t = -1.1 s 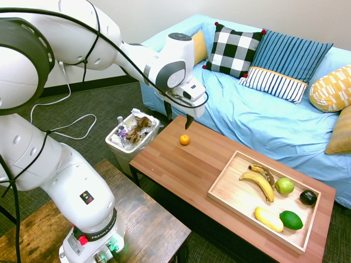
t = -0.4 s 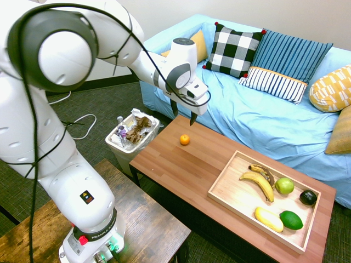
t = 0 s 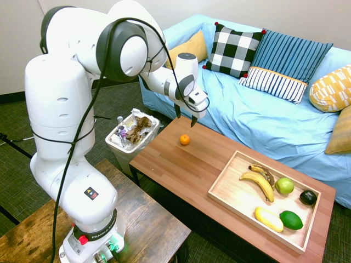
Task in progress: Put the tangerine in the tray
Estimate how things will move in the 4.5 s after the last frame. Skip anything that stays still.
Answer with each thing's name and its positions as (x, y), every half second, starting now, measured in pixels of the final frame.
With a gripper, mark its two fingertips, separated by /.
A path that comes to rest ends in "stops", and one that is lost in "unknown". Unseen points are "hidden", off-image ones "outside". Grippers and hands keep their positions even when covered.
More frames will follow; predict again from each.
orange tangerine: (185, 140) (185, 140) (185, 140) (185, 140) (185, 140) (194, 135) (230, 138) (248, 169) (246, 187) (244, 188)
gripper: (192, 126)/(181, 117) (192, 136)/(181, 128) (192, 140)/(181, 133) (192, 142)/(181, 135) (190, 142)/(183, 136) (198, 137)/(193, 133) (237, 140)/(232, 134) (254, 173)/(249, 166) (250, 191)/(246, 184) (247, 192)/(243, 185)

